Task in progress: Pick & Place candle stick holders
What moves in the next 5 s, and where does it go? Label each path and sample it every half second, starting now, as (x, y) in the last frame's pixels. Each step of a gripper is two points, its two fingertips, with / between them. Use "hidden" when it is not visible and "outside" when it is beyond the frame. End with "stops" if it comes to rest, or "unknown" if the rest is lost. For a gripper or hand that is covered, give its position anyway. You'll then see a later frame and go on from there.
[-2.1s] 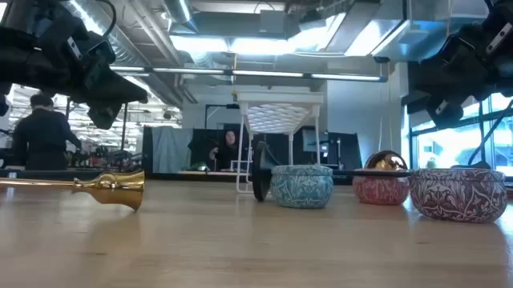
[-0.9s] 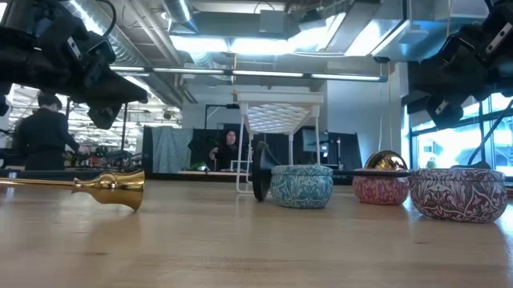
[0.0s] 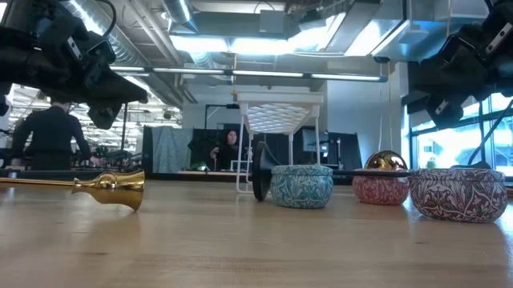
robot's left gripper: (146, 97)/(146, 96) (146, 96)/(146, 96) (157, 71)/(157, 71) (152, 21)/(152, 21) (151, 28)/(151, 28) (151, 29)/(151, 29) (151, 28)/(151, 28) stops
robot's right gripper: (412, 85)/(412, 85) (412, 85)/(412, 85) (412, 85)/(412, 85) (401, 91)/(401, 91) (400, 90)/(400, 90) outside outside outside outside outside (361, 16)/(356, 53)

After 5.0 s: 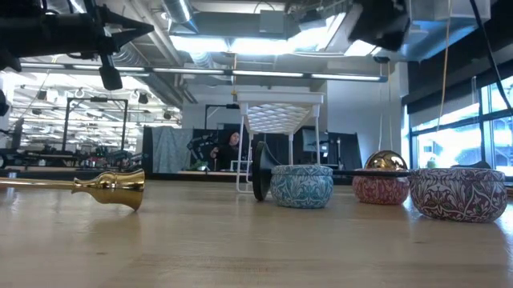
black candlestick holder: (370, 171) (370, 171) (370, 171) (375, 171) (381, 172) (385, 172) hidden hidden hidden hidden hidden
purple patterned tin: (458, 195) (458, 195) (458, 195) (458, 195) (459, 195) (461, 196) (466, 197) stops
robot's left gripper: (155, 29)/(155, 29) (155, 29)/(155, 29) (155, 27)/(155, 27) (155, 27)/(155, 27) (156, 28)/(156, 28) (155, 27)/(155, 27) (154, 22)/(154, 22) (151, 12)/(151, 11) (149, 6)/(149, 6) outside outside
robot's right gripper: (358, 8)/(353, 46) (371, 138)/(362, 146) (345, 152)/(343, 152) (345, 177)/(344, 173) (340, 196)/(343, 191) (349, 194)/(349, 194) (300, 67)/(301, 69) outside outside outside outside

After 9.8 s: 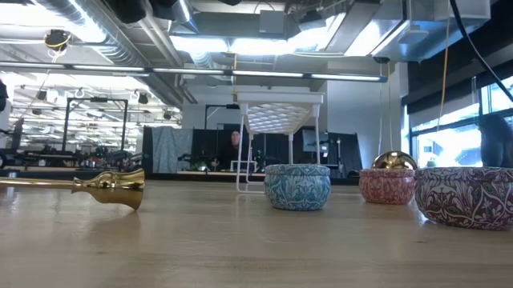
black candlestick holder: hidden hidden hidden hidden hidden (251, 14) (282, 12) (285, 19) (290, 24) (298, 25) (301, 27)
robot's left gripper: outside outside outside outside (215, 13)/(215, 12) (261, 4)/(261, 3) (291, 10)/(291, 9) (287, 31)/(288, 30) (299, 9)/(299, 9) (323, 16)/(323, 15) (315, 22)/(315, 21)
robot's right gripper: outside outside outside outside outside outside outside/(324, 3) outside/(299, 2) outside/(294, 3) stops

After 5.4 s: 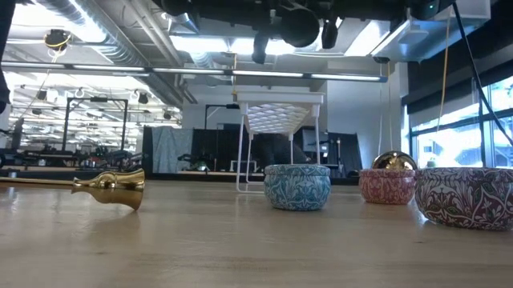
black candlestick holder: (299, 28) (289, 40) (278, 53) (270, 66) (271, 70) (272, 72) (273, 73) (275, 74) (276, 74) (276, 75) (272, 76)
robot's left gripper: (311, 21)/(312, 20) (257, 46)/(262, 37) (233, 52)/(239, 46) (222, 51)/(227, 48) (219, 56)/(223, 54) stops
robot's right gripper: outside (293, 4)/(293, 5) (266, 41)/(267, 42) (261, 63)/(262, 63) (264, 68)/(264, 68) (264, 70)/(265, 70) (266, 73)/(267, 73) (267, 78)/(268, 78) (268, 78)/(269, 79) (268, 80)/(269, 81) (264, 82)/(265, 83)

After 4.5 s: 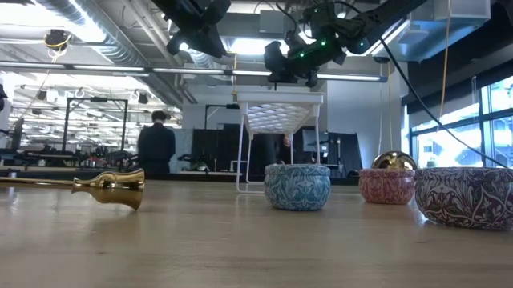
robot's left gripper: (221, 57)/(225, 55) (222, 56)/(225, 54) (222, 57)/(225, 54) (222, 57)/(225, 54) (222, 57)/(225, 54) (222, 56)/(226, 54) (224, 55)/(227, 52) (226, 54)/(229, 52) (225, 59)/(228, 56) (234, 47)/(238, 42) (246, 16)/(250, 9)
robot's right gripper: (268, 80)/(269, 81) (264, 82)/(265, 83) (262, 80)/(264, 81) (261, 80)/(265, 81) (261, 76)/(270, 79) (264, 74)/(273, 78) (265, 77)/(274, 79) (280, 84)/(289, 86) (315, 48)/(317, 60) (387, 19)/(378, 38) outside

